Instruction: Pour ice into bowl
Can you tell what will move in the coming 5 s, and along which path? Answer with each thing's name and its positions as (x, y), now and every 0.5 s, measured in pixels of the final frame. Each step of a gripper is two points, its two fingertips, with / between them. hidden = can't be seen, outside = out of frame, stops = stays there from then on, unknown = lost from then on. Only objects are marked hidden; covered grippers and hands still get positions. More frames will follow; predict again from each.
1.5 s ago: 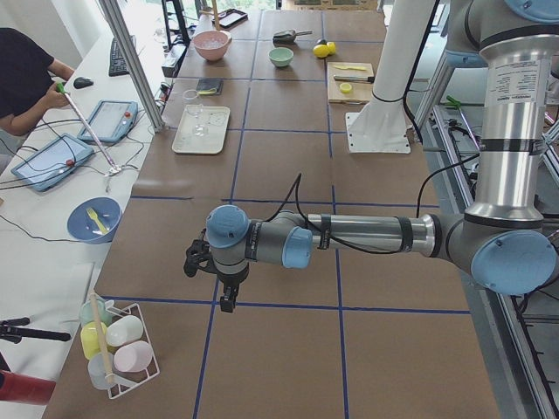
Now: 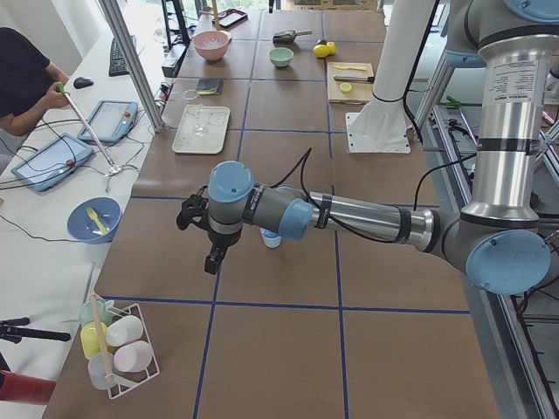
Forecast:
green bowl: (280, 57) (280, 57) (280, 57) (281, 57) (282, 56) (277, 60) (272, 65) (268, 75) (270, 97) (274, 115) (278, 133)
robot's left gripper: (215, 270)/(229, 242) (220, 238)/(235, 213) (242, 231)/(252, 207) (252, 230)/(259, 206) (256, 229)/(264, 206) (259, 229)/(267, 206) (268, 232)/(276, 209) (286, 241)/(288, 219) (292, 247)/(293, 225) (285, 248)/(286, 226) (280, 244)/(282, 223)
robot's right gripper: (272, 13)/(273, 8) (272, 31)/(275, 26) (278, 45)/(280, 40) (285, 52)/(287, 46) (287, 54)/(287, 50) (287, 52)/(287, 52) (276, 54)/(277, 54) (275, 73)/(276, 72) (277, 94)/(278, 93) (282, 112)/(282, 111) (284, 127)/(285, 126)

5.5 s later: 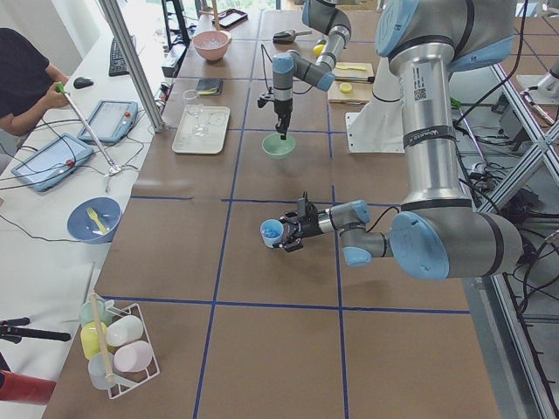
light blue cup: (272, 233) (272, 234) (272, 234) (269, 234) (263, 222) (256, 205) (254, 168) (260, 158) (267, 153) (274, 147) (274, 148)
robot's left gripper: (273, 245)/(274, 224) (270, 246)/(271, 225) (268, 248)/(270, 228) (265, 249)/(266, 229) (261, 245)/(262, 230) (249, 215)/(252, 202) (246, 177)/(252, 164) (248, 168)/(253, 159) (260, 164)/(265, 159) (267, 149)/(271, 151) (266, 143)/(269, 152)
robot's right gripper: (284, 139)/(285, 138) (287, 141)/(288, 141) (283, 145)/(286, 141) (279, 145)/(286, 136) (270, 135)/(278, 127) (269, 113)/(276, 104) (274, 98)/(281, 91) (278, 90)/(284, 84) (282, 85)/(287, 79) stops

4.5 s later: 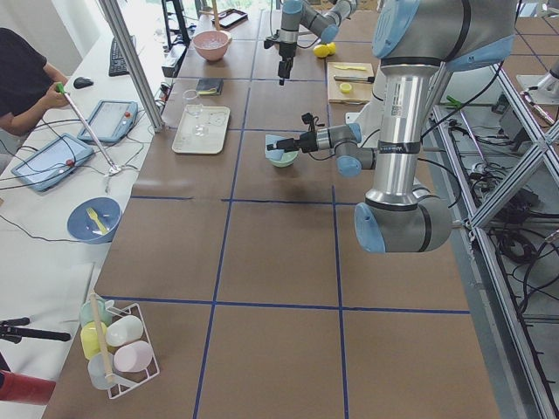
light blue cup: (274, 147) (274, 148) (274, 149) (274, 148) (274, 147) (274, 145) (274, 139) (271, 142) (268, 151) (262, 171) (257, 190)
robot's left gripper: (267, 148)/(271, 151) (266, 143)/(269, 153) (266, 140)/(268, 154) (266, 138)/(268, 154) (266, 137)/(267, 154) (266, 136)/(267, 153) (266, 129)/(268, 146) (265, 134)/(270, 149) (254, 140)/(263, 153) (246, 163)/(257, 171) (245, 193)/(257, 192)
robot's right gripper: (283, 85)/(288, 79) (282, 85)/(288, 79) (282, 85)/(288, 79) (282, 85)/(288, 79) (282, 85)/(288, 79) (282, 85)/(288, 79) (283, 86)/(288, 80) (283, 86)/(289, 80) (286, 89)/(290, 82) (288, 93)/(293, 86) (291, 96)/(295, 89)

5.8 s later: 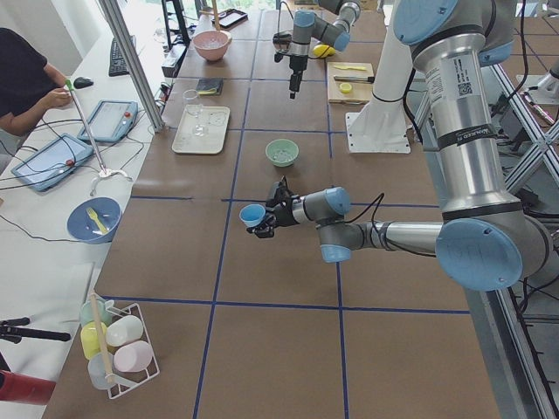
light blue cup: (253, 217) (255, 223) (258, 228) (261, 233) (263, 235) (264, 235) stops
robot's left gripper: (248, 230)/(254, 215) (248, 237)/(250, 220) (254, 239)/(255, 223) (256, 244)/(257, 228) (258, 248)/(260, 228) (259, 249)/(261, 228) (260, 249)/(263, 228) (266, 248)/(269, 227) (269, 237)/(273, 216) (268, 226)/(274, 206) (257, 221)/(266, 203)
robot's right gripper: (293, 98)/(297, 92) (294, 98)/(298, 92) (294, 98)/(298, 92) (294, 98)/(298, 92) (294, 98)/(298, 92) (294, 98)/(298, 92) (294, 98)/(298, 92) (294, 98)/(298, 92) (294, 98)/(298, 92) (289, 107)/(294, 101) (282, 128)/(288, 120)

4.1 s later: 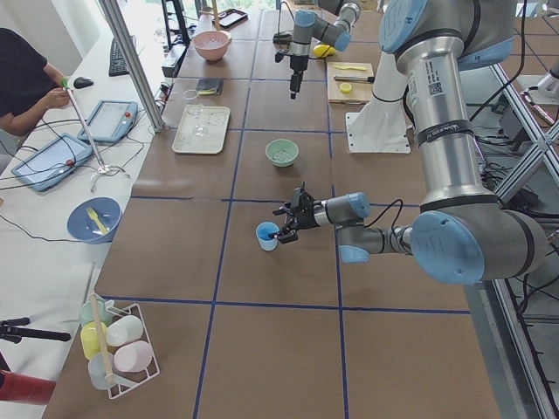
green bowl: (281, 153) (281, 153) (281, 153) hidden hidden hidden (275, 119) (274, 98) (274, 74) (277, 64) (279, 55)
robot's left gripper: (269, 235)/(273, 214) (267, 225)/(273, 205) (255, 219)/(264, 202) (238, 212)/(249, 195) (224, 211)/(236, 196) (225, 213)/(237, 198) (243, 226)/(255, 209) (255, 247)/(271, 227) (226, 238)/(243, 218) (213, 235)/(232, 214) (212, 237)/(230, 216)
robot's right gripper: (294, 99)/(298, 92) (288, 111)/(293, 104) (282, 131)/(287, 122) (282, 141)/(288, 131) (284, 149)/(288, 139) (284, 147)/(285, 145) (281, 131)/(281, 131) (279, 89)/(279, 89) (275, 65)/(275, 65) (278, 47)/(278, 47) (280, 49)/(281, 47)

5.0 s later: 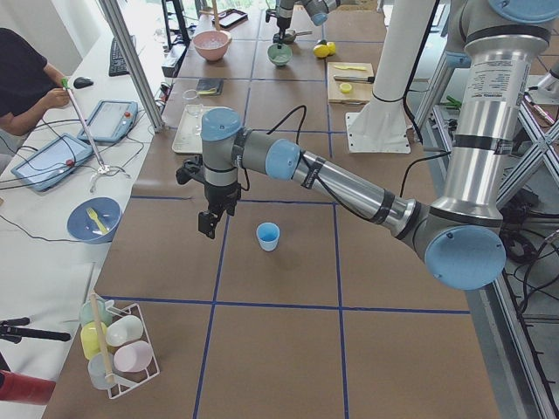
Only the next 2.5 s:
robot's left gripper: (212, 237)/(230, 216) (211, 238)/(230, 217) (209, 251)/(227, 229) (218, 279)/(234, 252) (227, 297)/(240, 267) (228, 297)/(239, 268)
robot's right gripper: (280, 48)/(280, 47) (280, 39)/(280, 32) (283, 13)/(281, 5) (286, 6)/outside stops

